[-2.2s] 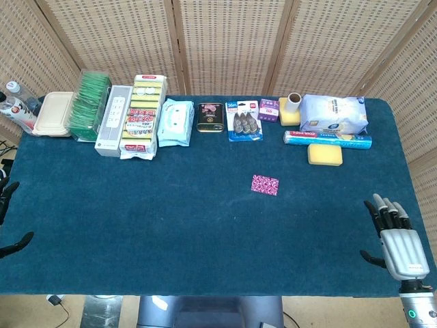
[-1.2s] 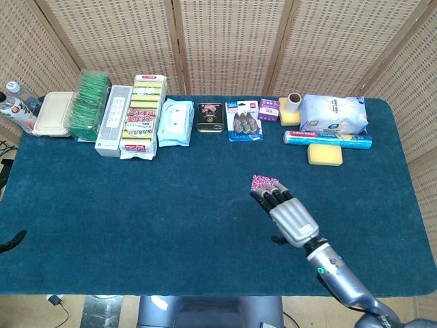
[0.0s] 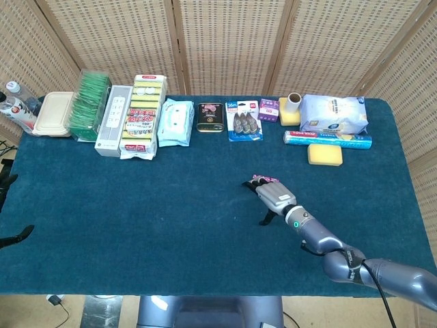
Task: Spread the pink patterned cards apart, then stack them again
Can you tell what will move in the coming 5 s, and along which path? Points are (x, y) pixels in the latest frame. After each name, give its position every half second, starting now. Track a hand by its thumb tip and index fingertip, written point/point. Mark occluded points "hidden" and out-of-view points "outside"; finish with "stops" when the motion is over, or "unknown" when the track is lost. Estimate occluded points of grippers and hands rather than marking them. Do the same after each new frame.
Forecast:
pink patterned card: (265, 185) (265, 185) (265, 185) (264, 190) (262, 206) (260, 219) (260, 219) (260, 219) (260, 219) (258, 223) hidden
pink patterned card: hidden hidden hidden (265, 185) (265, 187) (265, 187) (265, 187) (265, 187) (263, 188) (249, 200) (239, 206)
left robot hand: (33, 226)/(17, 176) (37, 226)/(22, 176) (37, 227)/(23, 176) (38, 227)/(23, 176) (38, 228)/(25, 178) stops
right robot hand: (260, 223)/(243, 184) (271, 217)/(255, 179) (271, 217)/(255, 180) (272, 223)/(259, 187) (273, 242)/(255, 205) (274, 252)/(253, 214) (272, 231)/(254, 193) (273, 218)/(262, 181) (266, 224)/(253, 188) (256, 237)/(239, 202) (247, 244)/(228, 208)

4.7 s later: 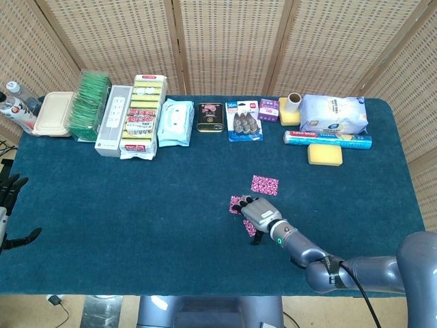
pink patterned card: (243, 206) (236, 207) stops
right robot hand: (252, 243)/(233, 208) (243, 245)/(225, 208) (238, 235)/(218, 197) (259, 200)/(253, 164) (263, 195)/(262, 160) (263, 196)/(263, 163) (263, 195)/(264, 164) (260, 197)/(263, 167) (262, 196)/(265, 167) (263, 195)/(266, 170) (263, 195)/(265, 173)

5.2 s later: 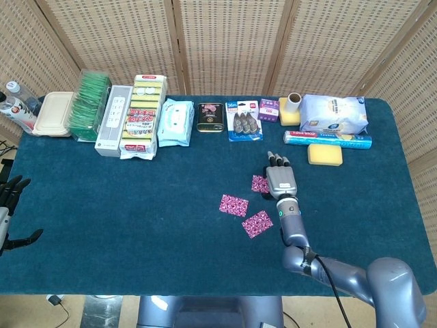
pink patterned card: (265, 185) (265, 185) (264, 187) (247, 194) (238, 202) (236, 204) stops
right robot hand: (263, 195)/(264, 174) (264, 195)/(265, 174) (263, 196)/(264, 175) (249, 205)/(247, 183) (240, 213)/(239, 191) (234, 215)/(236, 192) (235, 216)/(237, 194) (234, 217)/(236, 194) (234, 218)/(235, 193) (234, 219)/(233, 192) (238, 229)/(229, 201)

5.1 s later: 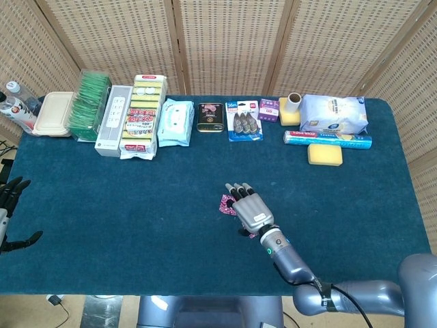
pink patterned card: (257, 224) (257, 224) (257, 224) (257, 224) (257, 224) (257, 224) (257, 224) (258, 225) (256, 221) (248, 215) (239, 209)
right robot hand: (239, 231)/(228, 204) (254, 230)/(238, 204) (265, 232)/(249, 206) (266, 233)/(250, 207) (266, 234)/(251, 208) (265, 232)/(252, 210) (265, 231)/(253, 209) (265, 232)/(253, 210) (263, 229)/(252, 208) (254, 224)/(248, 205) (246, 219)/(246, 200)

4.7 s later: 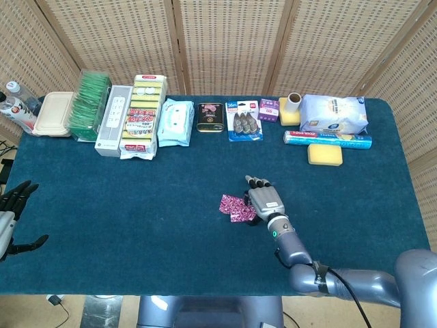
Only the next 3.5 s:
pink patterned card: (244, 213) (236, 206) stops
left robot hand: (48, 236)/(38, 184) (45, 236)/(36, 185) (42, 237)/(32, 185) (40, 236)/(28, 184) stops
right robot hand: (249, 223)/(247, 204) (244, 217)/(245, 197) (238, 218)/(238, 196) (236, 218)/(237, 196) (236, 218)/(237, 196) (235, 217)/(237, 195) (236, 219)/(236, 194) (242, 212)/(236, 171)

